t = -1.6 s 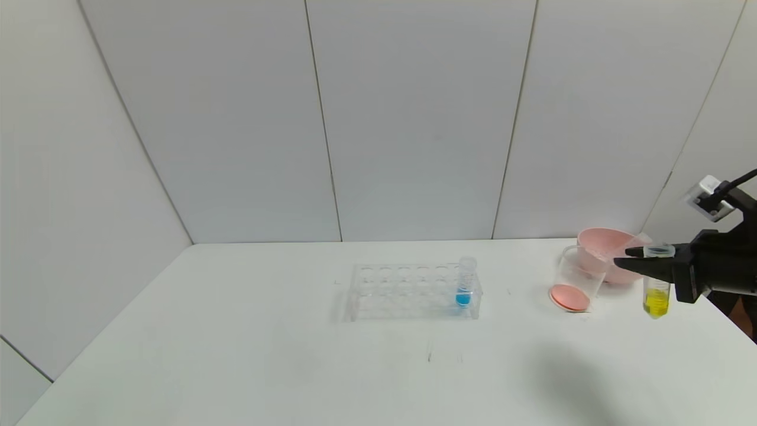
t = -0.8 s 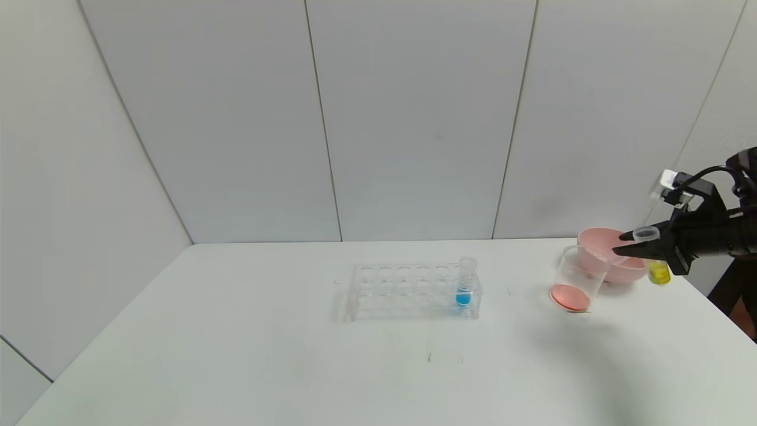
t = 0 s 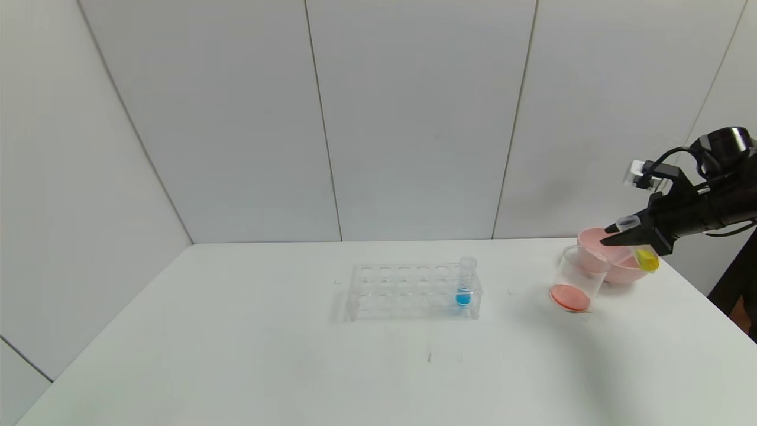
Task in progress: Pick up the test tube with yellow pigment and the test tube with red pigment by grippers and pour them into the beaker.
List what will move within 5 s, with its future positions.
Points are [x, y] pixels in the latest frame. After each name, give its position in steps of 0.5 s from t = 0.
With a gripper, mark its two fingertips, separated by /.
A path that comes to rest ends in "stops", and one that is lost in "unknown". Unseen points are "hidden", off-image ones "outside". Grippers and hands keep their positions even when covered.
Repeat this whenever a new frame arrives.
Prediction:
test tube with yellow pigment: [638, 244] [638, 241] [639, 239] [642, 239] [645, 239] [647, 243] [649, 242] [652, 242] [653, 241] [652, 239] [649, 235]
robot's right gripper: [603, 242]/[607, 232] [604, 241]/[608, 231] [603, 241]/[606, 230] [608, 242]/[611, 230] [614, 245]/[617, 233] [613, 249]/[616, 237] [614, 251]/[617, 237] [618, 251]/[620, 237] [617, 252]/[620, 238] [619, 250]/[621, 235] [618, 245]/[620, 231]

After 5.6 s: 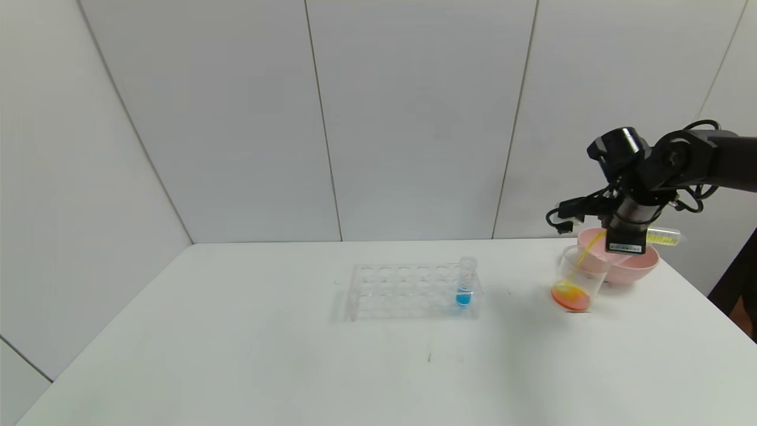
test tube with yellow pigment: [640, 233] [647, 233] [652, 226] [652, 222] [641, 221] [644, 206] [648, 188] [650, 182] [639, 220] [626, 237] [616, 241]
robot's right gripper: [614, 246]/[615, 231] [616, 248]/[616, 232] [624, 240]/[623, 224] [627, 236]/[625, 220] [614, 234]/[614, 219] [608, 215]/[616, 204] [618, 158]/[633, 154] [629, 161]/[645, 163] [626, 196]/[641, 198] [616, 211]/[629, 212] [609, 213]/[626, 215]

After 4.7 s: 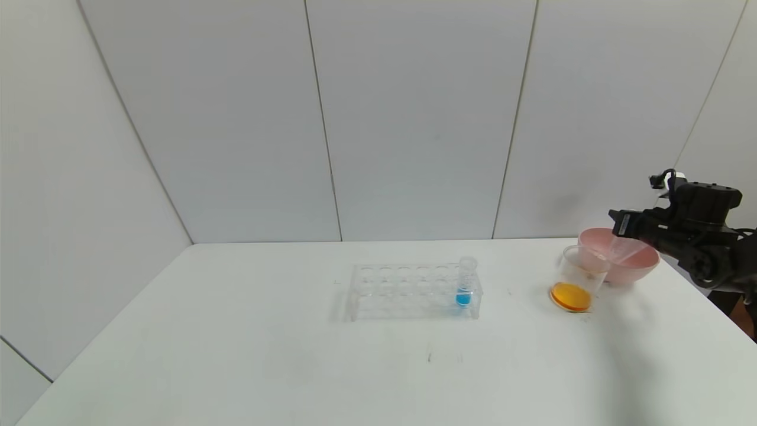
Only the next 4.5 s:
test tube with yellow pigment: [620, 241] [612, 242] [604, 246] stops
robot's right gripper: [612, 213]/[626, 215] [603, 213]/[629, 215] [595, 211]/[631, 214] [559, 197]/[600, 200] [568, 185]/[614, 187] [644, 158]/[707, 160] outside outside outside outside

